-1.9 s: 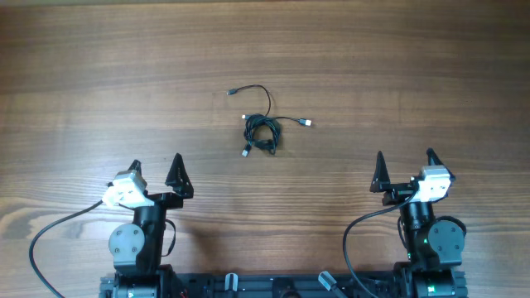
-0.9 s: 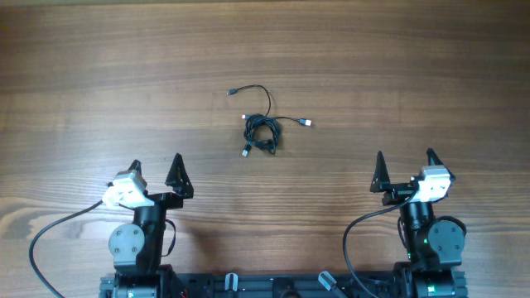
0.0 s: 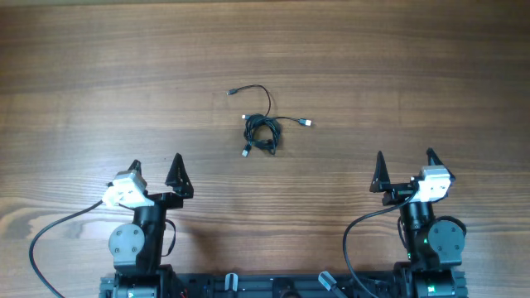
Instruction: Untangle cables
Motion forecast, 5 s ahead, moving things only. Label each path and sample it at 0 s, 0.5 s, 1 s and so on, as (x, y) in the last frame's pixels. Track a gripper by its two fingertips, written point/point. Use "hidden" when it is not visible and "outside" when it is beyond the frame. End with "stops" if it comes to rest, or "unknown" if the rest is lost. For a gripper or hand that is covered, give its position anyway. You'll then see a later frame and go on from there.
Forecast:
tangled black cable bundle: (263, 129) (263, 129) (263, 129) (263, 129) (263, 129) (263, 129) (253, 122) (241, 115) (253, 122) (265, 128) (275, 134)
robot's left gripper: (138, 161)/(177, 155) (128, 147)/(171, 147) (140, 135)/(187, 141) (184, 106)/(217, 105) (220, 116)/(254, 107) (226, 127)/(252, 119) (244, 133)/(249, 132) (223, 112)/(223, 112) (228, 117)/(228, 117) (251, 124)/(251, 124) (259, 127)/(259, 127)
robot's right gripper: (380, 152)/(426, 150) (380, 152)/(426, 150) (380, 152)/(426, 150) (380, 152)/(426, 150) (380, 152)/(426, 150) (380, 152)/(426, 150) (380, 152)/(426, 150) (380, 152)/(427, 150) (364, 159)/(409, 147) (358, 158)/(392, 147) (316, 129)/(329, 110)

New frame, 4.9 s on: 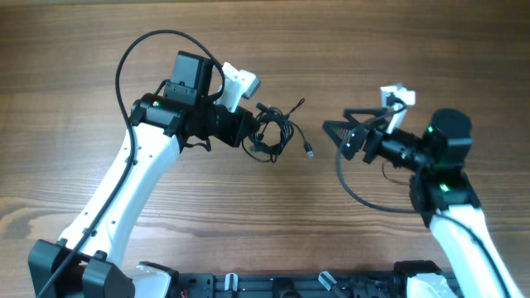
tangled black cable bundle: (273, 132) (280, 139) (285, 138) (285, 139) (290, 136) (294, 132) (298, 131) (294, 135) (288, 140) (286, 145) (284, 150)
robot's left gripper: (257, 126)/(257, 126) (267, 130)/(267, 130) (277, 129)/(277, 129) (221, 105)/(253, 102) (244, 119)/(264, 125) (256, 138)/(277, 139) (225, 126)/(227, 125) (206, 136)/(240, 107) (183, 97)/(223, 76) (199, 92)/(242, 89) (214, 104)/(254, 98)
robot's right gripper: (324, 124)/(343, 113) (288, 151)/(298, 136) (293, 134)/(295, 133) (298, 128)/(298, 128) (299, 132)/(300, 132) (304, 127)/(306, 127) (312, 129)/(313, 129) (313, 128)/(315, 128) (298, 140)/(299, 139) stops

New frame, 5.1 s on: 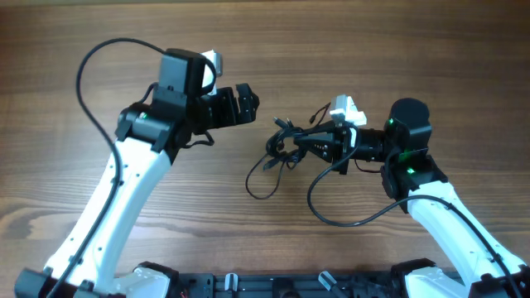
tangled black cable bundle: (283, 151) (283, 151) (283, 147) (280, 145) (291, 132) (302, 119) (308, 115) (305, 127) (299, 152) (292, 149) (268, 131)
robot's left gripper: (218, 108)/(257, 101) (260, 143)/(288, 120) (267, 157)/(287, 119) (277, 130)/(277, 129) (221, 148)/(221, 148) (176, 162)/(177, 160) (187, 142)/(190, 137) (252, 112)/(277, 103) (297, 122)/(310, 129) (283, 122)/(283, 122) (229, 98)/(229, 98)
robot's right gripper: (296, 139)/(296, 137) (296, 138)/(296, 136) (297, 135)/(297, 134) (294, 134)/(294, 132) (321, 112)/(322, 111) (322, 112)/(323, 111) (329, 104)/(330, 104) (320, 127)/(320, 126) (313, 143)/(313, 143) (311, 130)/(324, 129) (350, 122)/(372, 108)

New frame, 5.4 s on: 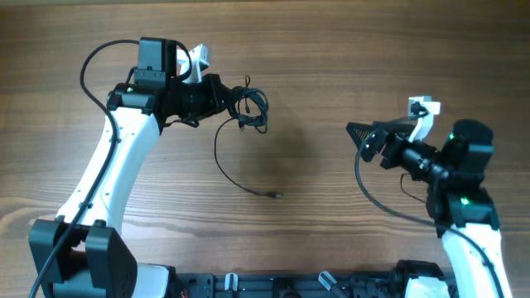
tangled black cable bundle: (248, 118) (249, 118) (250, 119) (251, 121) (252, 121) (251, 138) (250, 150) (254, 132) (261, 132) stops
robot's left gripper: (235, 98)/(236, 98) (235, 98)/(236, 98) (238, 98)/(238, 98) (238, 102)/(238, 102) (236, 107)/(236, 107) (229, 138)/(257, 108) (232, 147)/(239, 138) (237, 129)/(237, 129) (240, 132)/(248, 121) (224, 113)/(253, 106) (233, 123)/(242, 120)
robot's right gripper: (349, 126)/(373, 125) (345, 131)/(368, 142) (385, 112)/(420, 118) (376, 168)/(410, 178) stops

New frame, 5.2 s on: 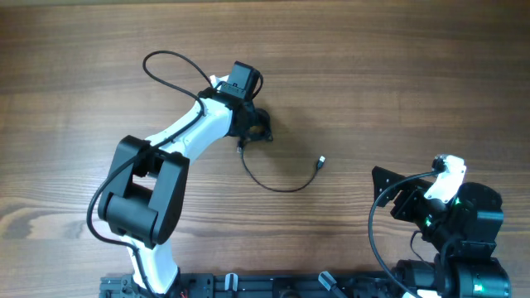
tangled black cable bundle: (258, 132) (258, 132) (256, 101) (274, 87) (289, 86) (299, 91) (308, 98) (318, 104) (310, 112) (307, 117) (304, 122)
robot's left gripper: (239, 121)/(239, 121) (240, 126)/(240, 126) (234, 95)/(234, 95) (253, 73)/(253, 73) (267, 85)/(267, 85) (277, 91)/(277, 90) (286, 97)/(286, 97) (311, 109)/(311, 109) (282, 91)/(282, 91) (301, 115)/(301, 115) (296, 115)/(296, 115)
robot's right gripper: (376, 169)/(410, 180) (390, 157)/(397, 190) (391, 136)/(399, 168) (332, 126)/(346, 147) (288, 105)/(294, 114) (293, 101)/(293, 104) (305, 99)/(305, 100) (317, 98)/(322, 106) (334, 96)/(354, 107) (327, 99)/(351, 108) (347, 104)/(370, 116)

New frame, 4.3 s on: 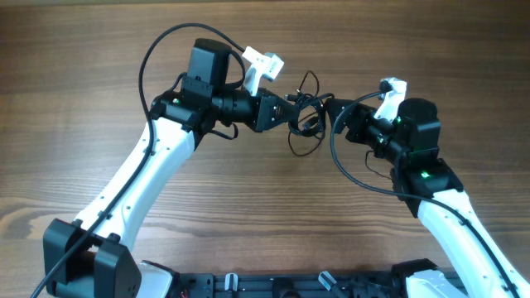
tangled black cable bundle: (308, 115) (305, 120) (304, 128) (310, 137) (319, 120) (318, 117) (312, 115) (288, 121) (295, 123) (278, 103) (277, 103)
robot's left gripper: (297, 112)/(297, 112) (302, 120)/(302, 120) (290, 126)/(290, 126) (300, 132)/(300, 132) (284, 115)/(306, 128) (296, 109)/(318, 112) (303, 100)/(304, 100) (281, 110)/(281, 110) (281, 103)/(282, 104) (265, 78)/(266, 78) (263, 77)/(264, 77)
robot's right gripper: (328, 102)/(352, 109) (348, 102)/(371, 120) (329, 118)/(344, 107) (320, 140)/(325, 116) (321, 109)/(322, 109) (323, 106)/(323, 106) (319, 105)/(323, 111) (329, 109)/(340, 101) (331, 111)/(344, 108) (327, 121)/(334, 116) (311, 114)/(324, 112)

